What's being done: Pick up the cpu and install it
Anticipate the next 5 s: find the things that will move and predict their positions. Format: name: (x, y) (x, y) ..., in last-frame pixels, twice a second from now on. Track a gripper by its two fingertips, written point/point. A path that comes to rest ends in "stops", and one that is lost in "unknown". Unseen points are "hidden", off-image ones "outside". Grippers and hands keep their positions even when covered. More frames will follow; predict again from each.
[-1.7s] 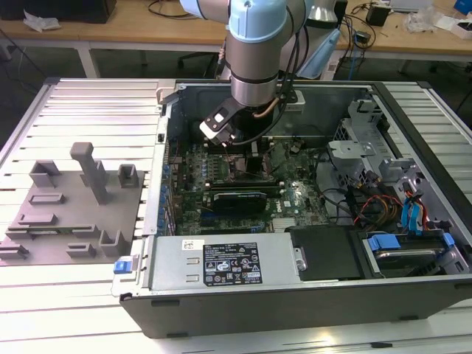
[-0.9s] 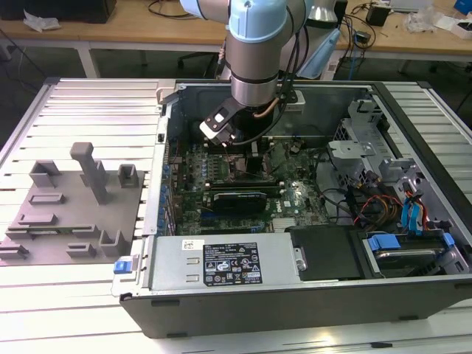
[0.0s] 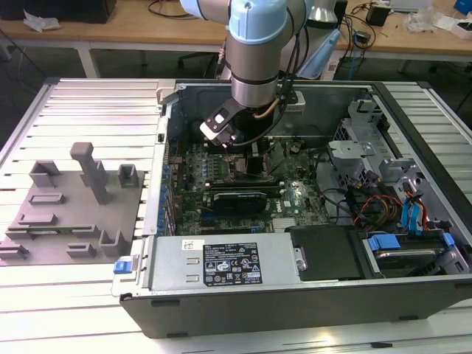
gripper: (251, 178)/(248, 160) (251, 174)/(249, 156) (252, 173)/(249, 155) (251, 170)/(250, 159) stops

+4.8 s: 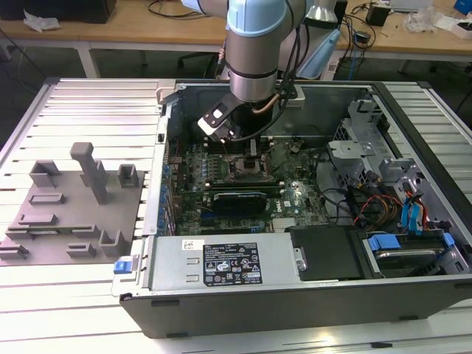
gripper: (249, 167)/(249, 167) (249, 167)/(248, 167) (249, 167)/(249, 167) (249, 166)/(249, 166) (249, 162)/(249, 162) (250, 157)/(250, 157) (250, 155)/(250, 155) (250, 154)/(250, 154) (250, 154)/(250, 154) (250, 153)/(250, 153) (251, 149)/(251, 149)

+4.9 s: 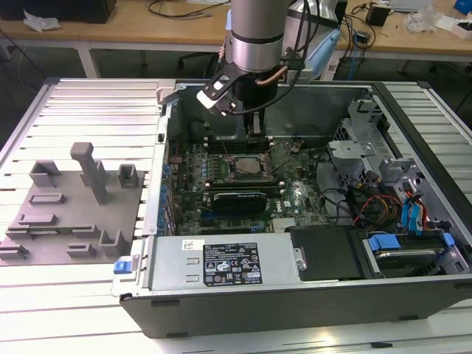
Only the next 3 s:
gripper: (251, 150)/(251, 149) (251, 147)/(251, 147) (252, 143)/(252, 143) (252, 140)/(252, 139) (253, 139)/(253, 138) (253, 139)/(253, 138) (257, 139)/(257, 139)

